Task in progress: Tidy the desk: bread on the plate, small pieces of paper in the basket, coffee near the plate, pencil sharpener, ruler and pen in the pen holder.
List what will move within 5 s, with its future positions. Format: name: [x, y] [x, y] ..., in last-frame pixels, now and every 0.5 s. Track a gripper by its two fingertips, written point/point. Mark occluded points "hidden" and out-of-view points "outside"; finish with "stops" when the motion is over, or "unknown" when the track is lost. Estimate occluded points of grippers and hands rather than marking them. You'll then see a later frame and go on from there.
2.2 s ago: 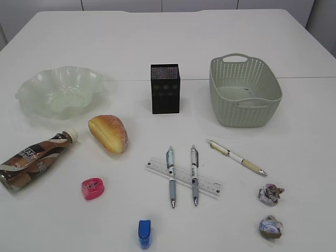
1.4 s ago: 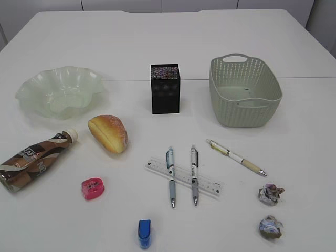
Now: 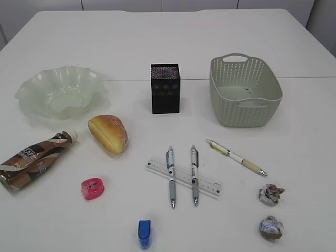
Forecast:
robot's left gripper: outside outside outside [8, 79]/[43, 68] [80, 101]/[110, 93] [93, 115]/[123, 106] [98, 130]/[128, 118] [93, 125]/[122, 111] [94, 138]/[122, 124] [101, 137]/[120, 128] [104, 135]/[116, 130]
robot's right gripper: outside outside outside [327, 129]/outside [318, 128]/outside [311, 125]/outside [310, 125]/outside [310, 125]/outside [309, 127]/outside [308, 129]/outside [306, 130]/outside

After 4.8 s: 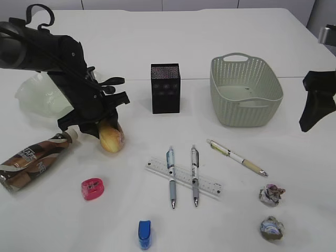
bread roll: [110, 134] [111, 119] [104, 94] [76, 64] [39, 64] [47, 68] [53, 74] [56, 82] [60, 93] [60, 95] [59, 96]
robot's left gripper: [104, 135]/[116, 129] [107, 128]/[119, 123] [99, 99]/[113, 95] [66, 62]/[80, 59] [28, 67]/[42, 65] [38, 55]/[51, 53] [42, 74]/[66, 72] [42, 78]/[67, 75] [45, 85]/[72, 83] [42, 80]/[69, 77] [44, 60]/[70, 56]

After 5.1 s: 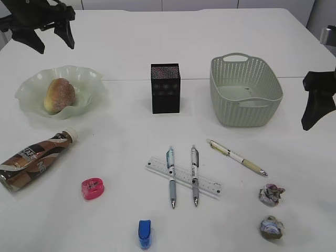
crumpled pinkish paper ball: [271, 194] [271, 194] [271, 194] [271, 194] [271, 194] [271, 194] [271, 194] [271, 194] [272, 195] [275, 193] [279, 188]
robot's left gripper: [44, 49]/[70, 45] [5, 33]/[35, 28] outside outside stops
robot's right gripper: [309, 127]/outside [304, 131]/outside [278, 137]/[314, 134] [266, 163]/[299, 159] [255, 184]/[286, 181] [257, 196]/[286, 193] [256, 197]/[286, 194] [256, 201]/[286, 198] [262, 200]/[280, 198] [275, 206]/[276, 206] [271, 167]/[273, 166]

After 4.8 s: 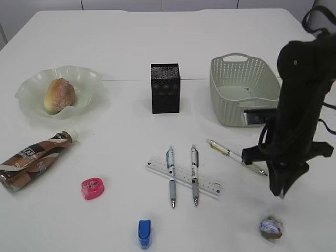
robot's right gripper: [279, 197]/[281, 197] [257, 84]/[258, 84] [253, 64]/[254, 64] [235, 69]/[257, 63] [249, 72]/[276, 66] [235, 70]/[263, 69] [257, 159]/[292, 154] [263, 214]/[296, 207] [259, 235]/[290, 227] [255, 237]/[286, 230] [258, 241]/[289, 234]

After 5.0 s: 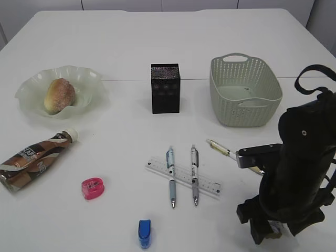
crumpled bluish paper ball: [271, 227] [271, 227] [273, 228] [274, 226] hidden hidden hidden hidden [258, 103] stops
robot's right gripper: [258, 241]/[289, 234] [257, 241]/[288, 233] [264, 242]/[282, 237] [272, 233]/[272, 233] [259, 150]/[259, 150] [254, 42]/[254, 42] [262, 67]/[262, 67] [243, 77]/[262, 76] [249, 77]/[271, 75] [230, 65]/[252, 67] [219, 20]/[242, 27]

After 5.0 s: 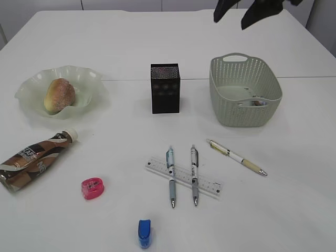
robot's left gripper: outside outside outside outside outside/[16, 130] [20, 124]/[42, 141] [37, 131]/[57, 147] [33, 140]/[51, 156] [32, 144]/[52, 158] [35, 155]/[54, 168] [38, 157]/[50, 165]
robot's right gripper: [219, 20]/[242, 27] outside [295, 77]/[326, 83] [298, 137]/[329, 139] stops

